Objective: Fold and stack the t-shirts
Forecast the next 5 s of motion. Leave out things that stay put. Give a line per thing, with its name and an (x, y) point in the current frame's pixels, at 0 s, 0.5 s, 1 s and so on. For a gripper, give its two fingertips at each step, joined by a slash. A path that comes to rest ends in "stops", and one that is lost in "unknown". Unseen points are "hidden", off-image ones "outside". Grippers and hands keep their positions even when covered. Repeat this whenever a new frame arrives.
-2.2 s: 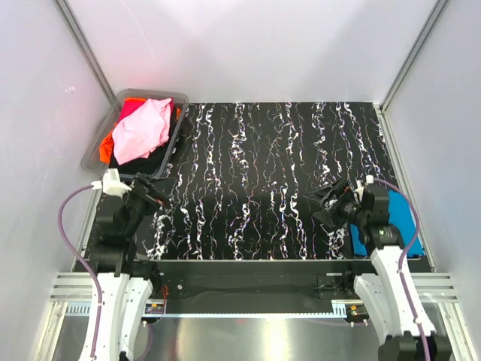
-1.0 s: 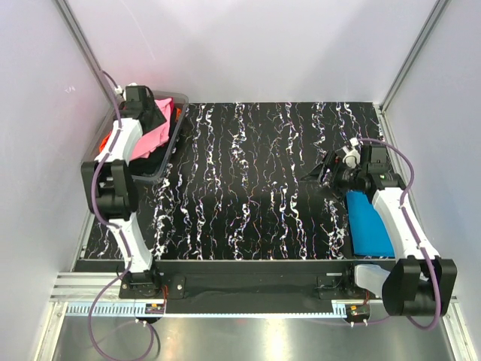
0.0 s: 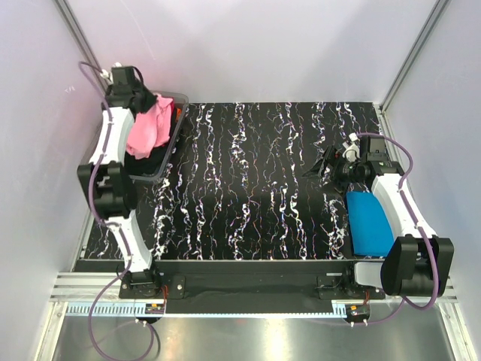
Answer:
pink t-shirt: (147, 126) (171, 114) (227, 141) (256, 171) (247, 180) (242, 184) (241, 187) (244, 188) (269, 177) (289, 174) (278, 163)
robot's left gripper: (156, 100)/(156, 100) (151, 16)/(151, 16) (230, 67)/(230, 67) (242, 96)/(242, 96) (214, 132)/(214, 132) (211, 135)/(211, 135) (212, 139)/(212, 139) (204, 149)/(204, 149) (194, 162)/(194, 162) (195, 167)/(195, 167) (198, 162)/(198, 162)
robot's right gripper: (304, 176)/(318, 189) (298, 175)/(313, 187) (294, 178)/(307, 188) (288, 189)/(301, 198) (286, 205)/(301, 215) (266, 207)/(277, 213) (256, 201)/(262, 204) (270, 189)/(270, 189) (349, 119)/(349, 119) (396, 101)/(396, 101) (356, 42)/(356, 42)

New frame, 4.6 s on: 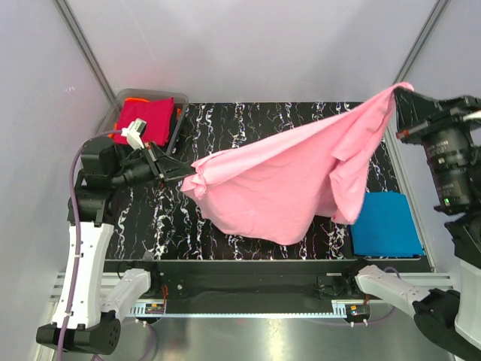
pink t-shirt: (293, 174) (291, 161) (358, 162) (299, 197) (260, 187) (259, 184) (259, 181) stops
robot's left gripper: (196, 169)/(196, 169) (198, 154)/(198, 154) (181, 163)/(181, 163) (178, 151)/(178, 151) (186, 168)/(186, 168) (188, 144)/(193, 139) (194, 166)/(206, 161) (174, 215)/(183, 209) (161, 224)/(169, 216) (162, 223)/(168, 216) (166, 212)/(166, 212)
robot's right gripper: (397, 84)/(397, 84) (364, 40)/(364, 40) outside (379, 37)/(379, 37) (300, 87)/(300, 87) (302, 93)/(305, 93) (296, 122)/(317, 123) (299, 203)/(317, 211) (311, 210)/(317, 214) (310, 204)/(313, 206) (310, 202)/(314, 205)

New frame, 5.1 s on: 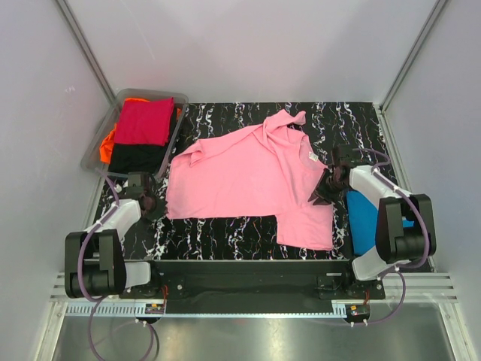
pink t-shirt: (259, 179) (257, 176) (257, 175) (257, 175) (257, 175) (257, 175) (257, 175) (271, 161) (287, 145) (302, 137) (284, 170)
robot's left gripper: (166, 212)/(166, 212) (169, 215)/(169, 215) (166, 205)/(166, 205) (170, 206)/(170, 206) (171, 205)/(171, 205) (171, 205)/(171, 205) (171, 205)/(171, 205) (172, 202)/(172, 202) (158, 138)/(158, 138) (103, 129)/(103, 129) (141, 131)/(141, 131)
robot's right gripper: (310, 200)/(314, 203) (304, 186)/(308, 189) (320, 181)/(331, 190) (338, 211)/(347, 222) (339, 215)/(347, 226) (339, 217)/(345, 227) (339, 219)/(344, 227) (344, 207)/(344, 207) (383, 97)/(383, 97) outside (421, 32)/(421, 32)

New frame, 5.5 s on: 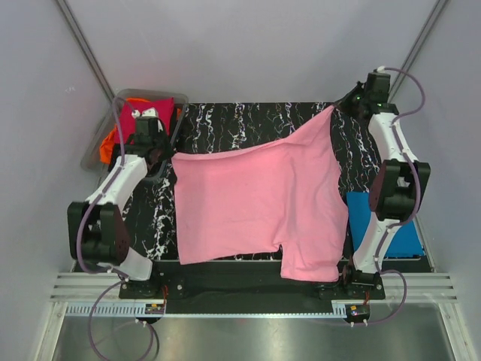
pink t-shirt: (267, 202) (267, 193) (273, 131) (274, 169) (280, 193) (270, 196) (263, 187) (262, 192) stops
robot's left gripper: (171, 151)/(171, 151) (176, 139)/(176, 139) (143, 93)/(143, 93) (58, 131)/(58, 131) (98, 113)/(98, 113) (165, 145)/(165, 145) (174, 137)/(174, 137) (170, 147)/(170, 147) stops
robot's right gripper: (336, 104)/(336, 104) (332, 100)/(332, 100) (376, 36)/(376, 36) outside (450, 18)/(450, 18) (345, 88)/(345, 88) (330, 98)/(330, 98) (334, 118)/(334, 118) (335, 140)/(335, 140) (338, 151)/(338, 151) (337, 167)/(337, 167)

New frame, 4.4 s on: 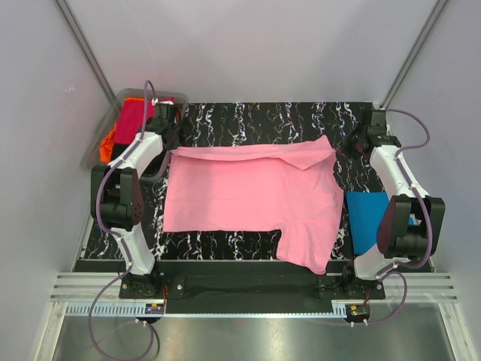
robot's left gripper: (170, 147)/(170, 147) (171, 148)/(171, 148) (169, 148)/(171, 148) (158, 168)/(171, 167) (171, 156)/(181, 155) (214, 166)/(224, 166) (230, 165)/(240, 165) (259, 175)/(266, 174) (264, 181)/(269, 179) (263, 184)/(268, 183) (263, 184)/(267, 183)
robot's right gripper: (337, 149)/(337, 149) (337, 165)/(337, 165) (332, 177)/(339, 183) (322, 153)/(334, 161) (316, 159)/(322, 164) (319, 156)/(326, 161) (330, 145)/(343, 152) (319, 175)/(328, 178) (312, 186)/(318, 188) (319, 161)/(326, 165) (322, 163)/(332, 167)

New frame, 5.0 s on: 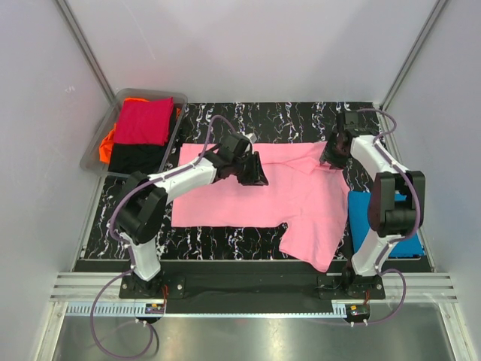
robot's left gripper: (263, 184)/(267, 183) (261, 183)/(264, 182) (258, 182)/(262, 181) (258, 182)/(261, 181) (257, 181)/(261, 180) (256, 183)/(261, 182) (267, 182)/(273, 179) (282, 189)/(288, 185) (288, 184)/(293, 181) (291, 183)/(293, 182) (290, 184)/(290, 184)
robot's right gripper: (322, 164)/(330, 168) (310, 172)/(314, 175) (308, 171)/(312, 174) (309, 171)/(309, 171) (304, 178)/(304, 178) (296, 185)/(296, 185) (299, 174)/(311, 186) (330, 177)/(341, 187) (332, 180)/(341, 188) (332, 181)/(338, 186) (336, 184)/(336, 184)

